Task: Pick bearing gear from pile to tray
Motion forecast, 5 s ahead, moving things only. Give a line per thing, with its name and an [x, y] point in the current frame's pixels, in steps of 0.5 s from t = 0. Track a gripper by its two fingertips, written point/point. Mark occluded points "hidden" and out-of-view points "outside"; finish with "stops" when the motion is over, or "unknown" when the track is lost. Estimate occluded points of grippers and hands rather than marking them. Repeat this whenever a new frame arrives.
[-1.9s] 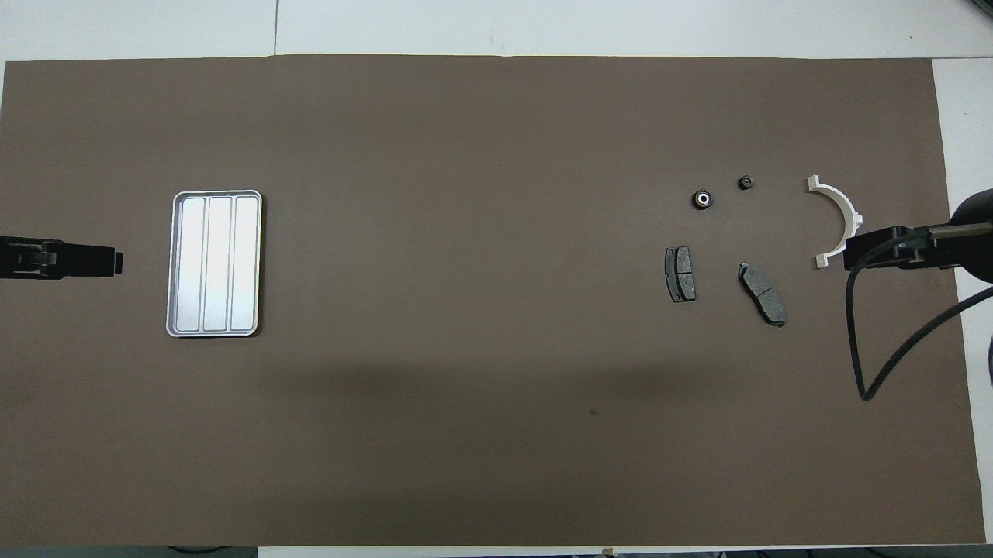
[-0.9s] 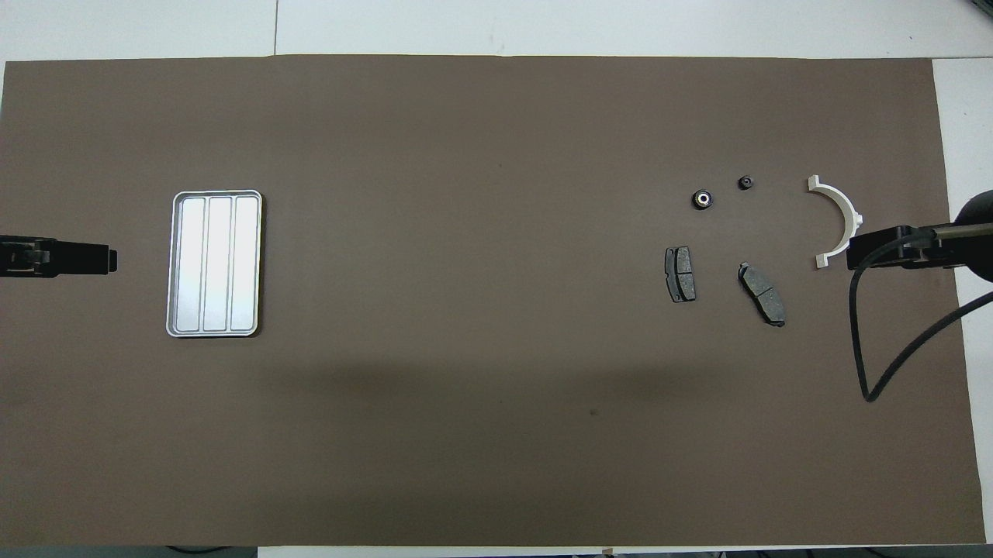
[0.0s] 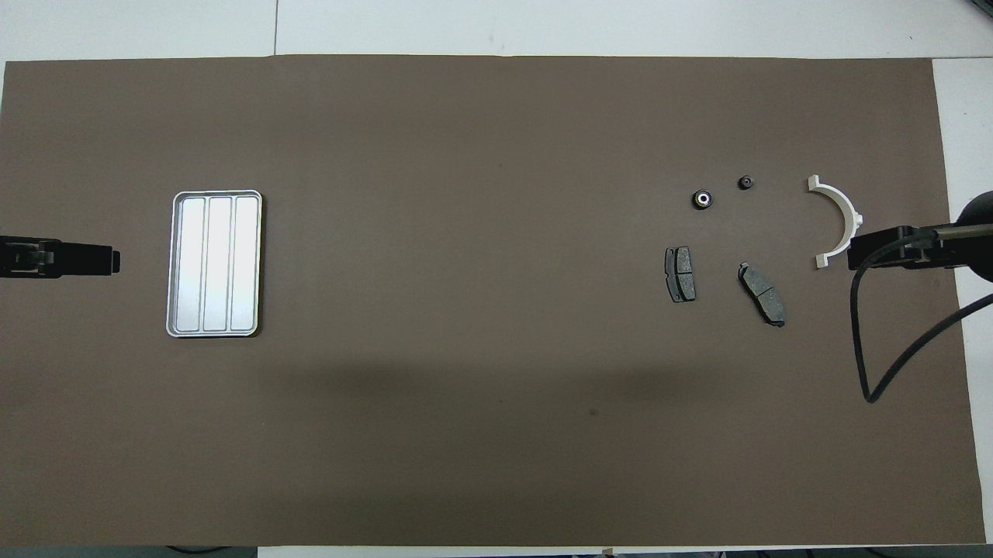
robot's right gripper: [943, 257]/[854, 259] [943, 257]/[853, 259] [943, 257]/[853, 259] [944, 256]/[854, 258] [871, 239]/[793, 239] [805, 221]/[739, 216] [760, 213]/[704, 203] [736, 213]/[685, 198] [720, 203]/[670, 187] stops

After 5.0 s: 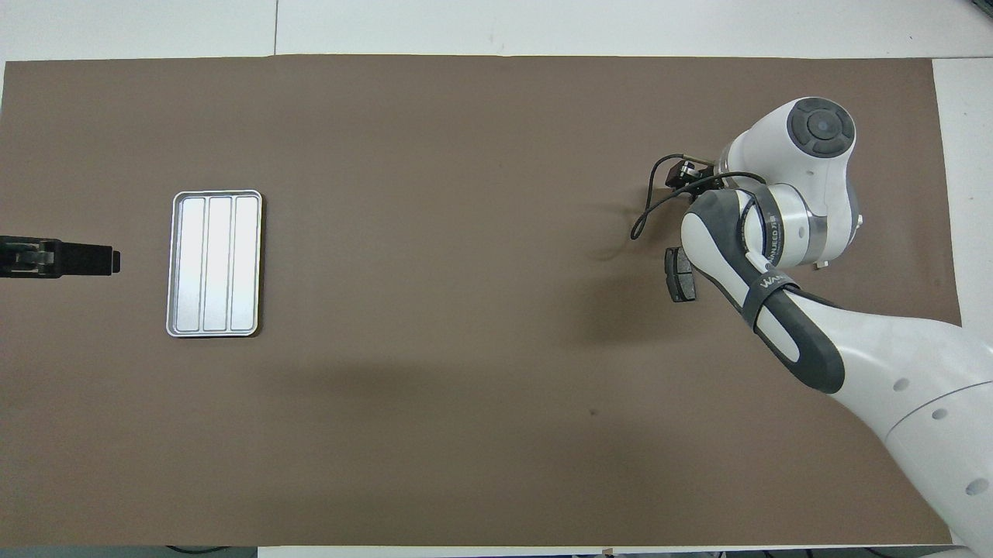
robot's right gripper: [721, 206]/[677, 191] [723, 207]/[682, 193] [713, 203]/[692, 196] [712, 204]/[694, 198] [721, 203]/[701, 196] [722, 219]/[697, 214] [618, 278]/[591, 268] [508, 355]/[485, 341] [489, 366]/[469, 354] [486, 369]/[468, 358] [474, 368]/[457, 358]

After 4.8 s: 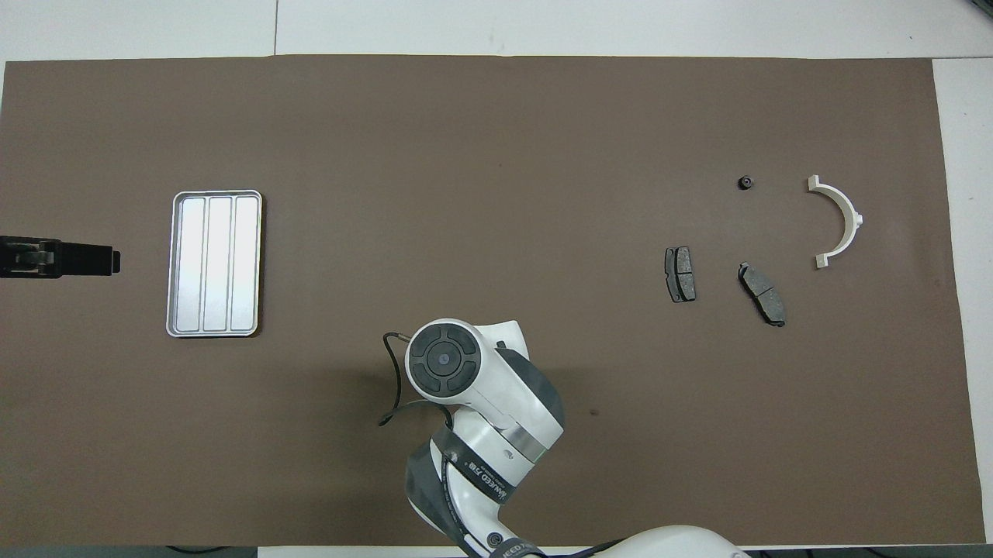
robot's left gripper: [109, 260]/[22, 258] [109, 260]/[22, 258] [109, 260]/[22, 258] [111, 267]/[24, 266] [153, 299]/[69, 306] [320, 328]/[248, 335] [423, 321]/[363, 332] [469, 342]/[415, 355] [486, 360]/[432, 372] [483, 358]/[430, 370] [476, 358]/[439, 367]
robot's right gripper: [476, 370]/[458, 361] [470, 363]/[452, 353] [472, 364]/[452, 353] [494, 366]/[446, 338] [575, 303]/[515, 273] [749, 233]/[677, 221] [818, 201]/[750, 199] [800, 196]/[741, 193] [780, 198]/[726, 191] [773, 187]/[720, 178] [767, 186]/[721, 174]

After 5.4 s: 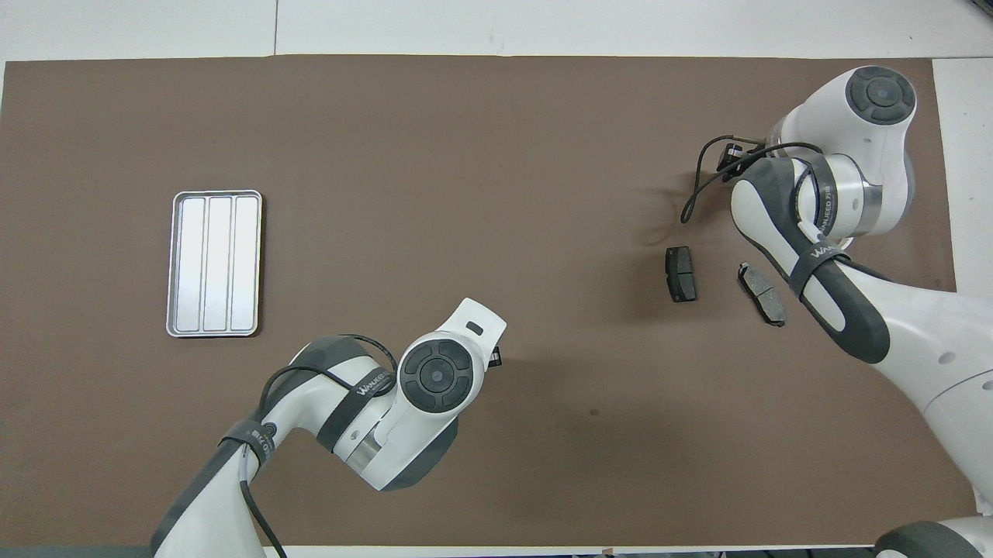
robot's left gripper: [466, 358]/[447, 362] [426, 329]/[405, 332] [265, 314]/[241, 314] [203, 305]/[180, 304] [212, 302]/[191, 301] [216, 297]/[196, 296] [219, 297]/[199, 296] [225, 298]/[205, 296] [234, 298]/[196, 295] [238, 298]/[189, 294] [264, 291]/[215, 290]
robot's right gripper: [764, 185]/[727, 175] [750, 180]/[737, 176] [756, 192]/[743, 188] [774, 191]/[759, 188] [780, 210]/[761, 207] [683, 277]/[662, 272] [572, 352]/[552, 344] [501, 387]/[485, 379] [493, 375]/[480, 367] stops

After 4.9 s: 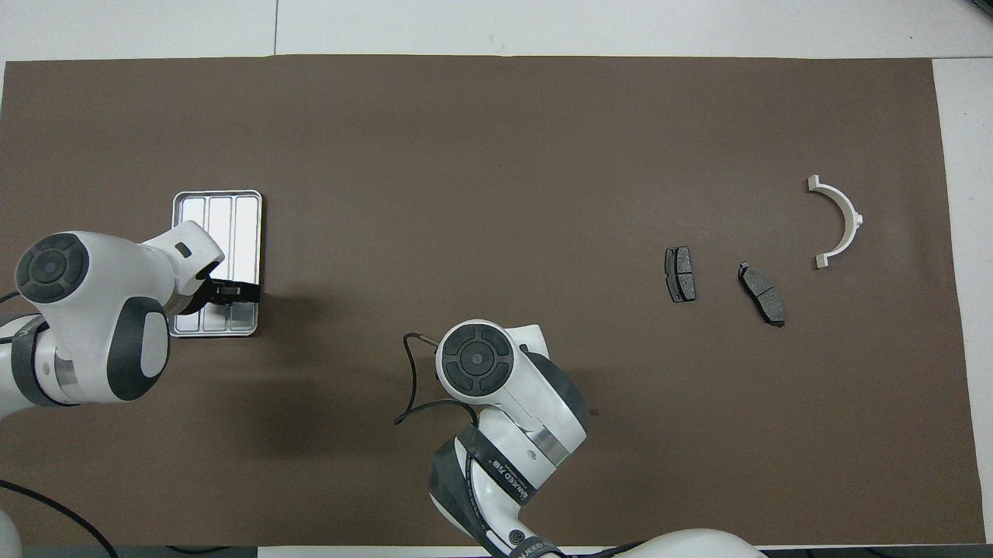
robot's left gripper: [252, 292]/[203, 290] [286, 287]/[232, 288] [310, 287]/[257, 290] [421, 320]/[367, 327] [477, 358]/[426, 366] [489, 369]/[438, 378] [496, 378]/[447, 386] [483, 375]/[465, 378] [477, 367]/[464, 369] [367, 316]/[352, 317] [235, 280]/[220, 280]
robot's right gripper: [487, 373]/[475, 366] [496, 374]/[465, 354] [528, 332]/[479, 296] [634, 269]/[570, 247] [770, 222]/[700, 224] [818, 211]/[749, 217] [818, 210]/[748, 215] [867, 232]/[790, 236] [914, 264]/[828, 270] [937, 247]/[845, 256] [935, 237]/[843, 245]

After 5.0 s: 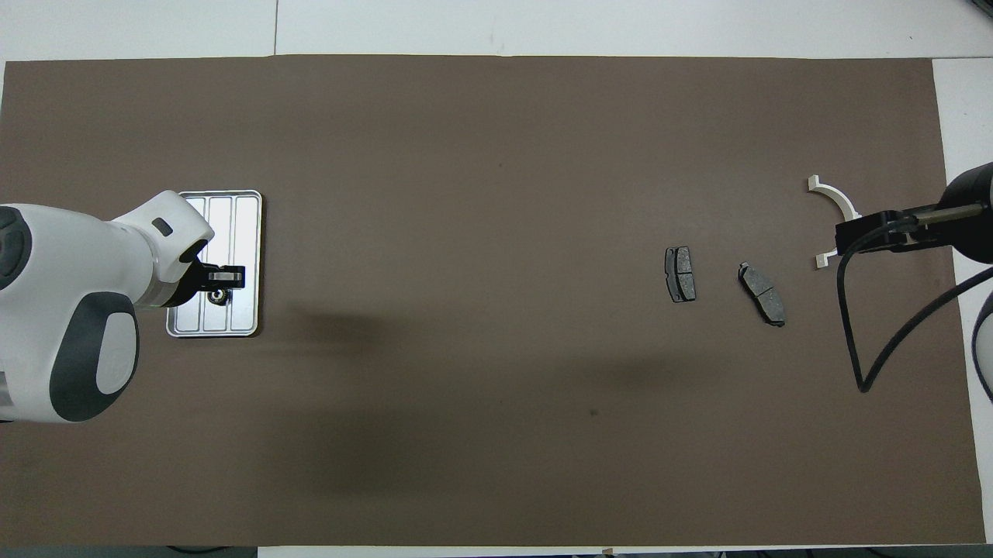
robot's left gripper: [233, 279]/[218, 279] [233, 265]/[220, 265] [225, 265]/[212, 265] [226, 263]/[213, 263] [240, 263]/[191, 263] [214, 250]/[157, 249] [126, 277]/[48, 287] [101, 267]/[18, 280] [119, 253]/[38, 264] [122, 254]/[40, 264] [128, 254]/[46, 263]
robot's right gripper: [934, 235]/[842, 244] [920, 235]/[830, 242] [918, 236]/[829, 242] [915, 236]/[826, 242] stops

